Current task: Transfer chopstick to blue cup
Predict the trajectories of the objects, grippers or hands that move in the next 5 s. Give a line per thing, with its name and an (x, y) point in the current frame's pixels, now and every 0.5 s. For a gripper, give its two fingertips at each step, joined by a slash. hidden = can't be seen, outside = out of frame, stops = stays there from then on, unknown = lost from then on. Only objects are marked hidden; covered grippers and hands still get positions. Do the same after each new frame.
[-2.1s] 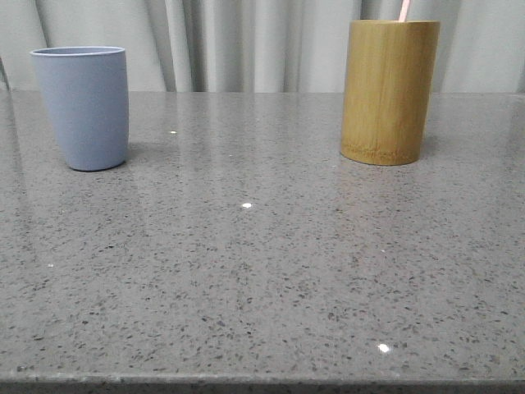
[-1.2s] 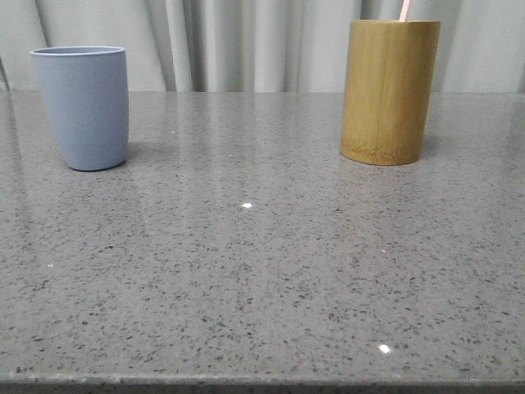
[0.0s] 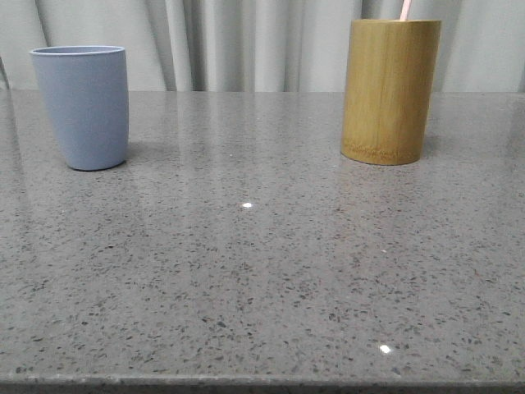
blue plastic cup: (85, 108) (85, 108) (85, 108) (85, 108) (84, 107) (80, 105) (144, 77) (195, 84) (238, 102) (247, 105) (247, 105)
left gripper: outside outside outside (7, 22)/(62, 19) (20, 62)/(71, 54) (24, 72)/(50, 62) (92, 48)/(114, 36) (146, 49)/(176, 40) (193, 58)/(232, 52) outside outside

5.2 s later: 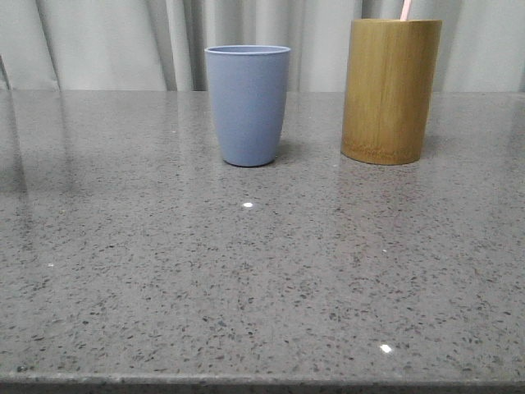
pink chopstick: (400, 31) (400, 31) (400, 31) (400, 31) (413, 17) hidden hidden (255, 18) (254, 39) (249, 41) (246, 43)

